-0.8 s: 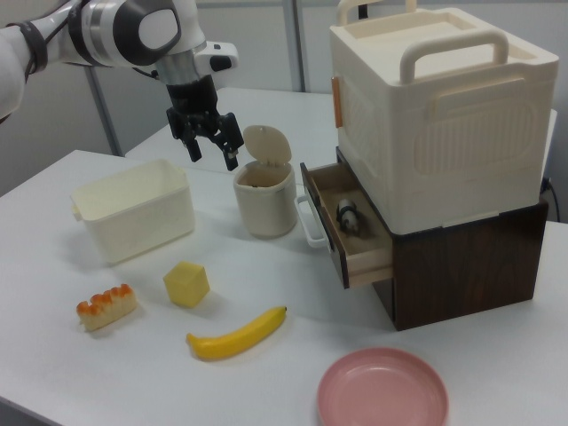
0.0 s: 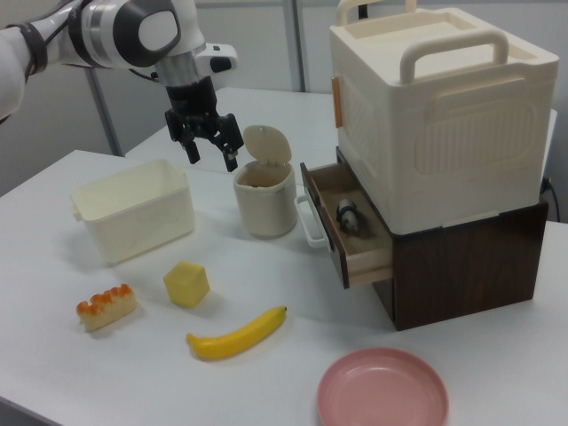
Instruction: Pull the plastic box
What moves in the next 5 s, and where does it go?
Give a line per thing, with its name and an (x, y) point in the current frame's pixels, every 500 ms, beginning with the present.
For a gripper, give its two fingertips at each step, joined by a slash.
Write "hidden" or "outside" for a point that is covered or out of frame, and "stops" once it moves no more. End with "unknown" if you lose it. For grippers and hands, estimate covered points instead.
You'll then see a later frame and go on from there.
black robot gripper: (194, 162)/(233, 170) (194, 162)/(233, 170) (194, 162)/(233, 170) (193, 162)/(231, 170) (180, 162)/(217, 170) (168, 162)/(202, 170) (146, 171)/(183, 179) (127, 190)/(169, 193) (121, 200)/(164, 194) (122, 205)/(162, 189) (127, 211)/(167, 194)

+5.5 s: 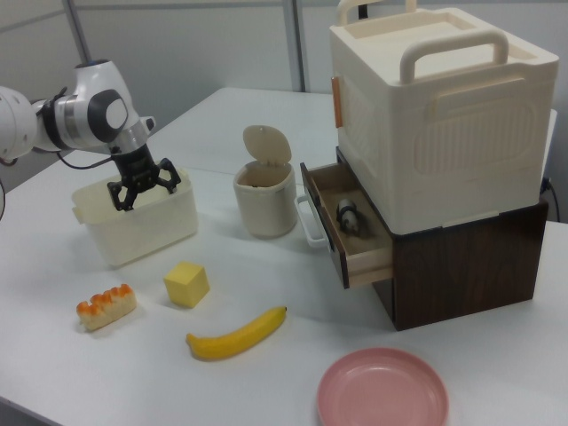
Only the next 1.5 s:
black robot gripper: (134, 217)/(173, 201) (143, 198)/(185, 186) (152, 179)/(196, 170) (160, 162)/(206, 157)

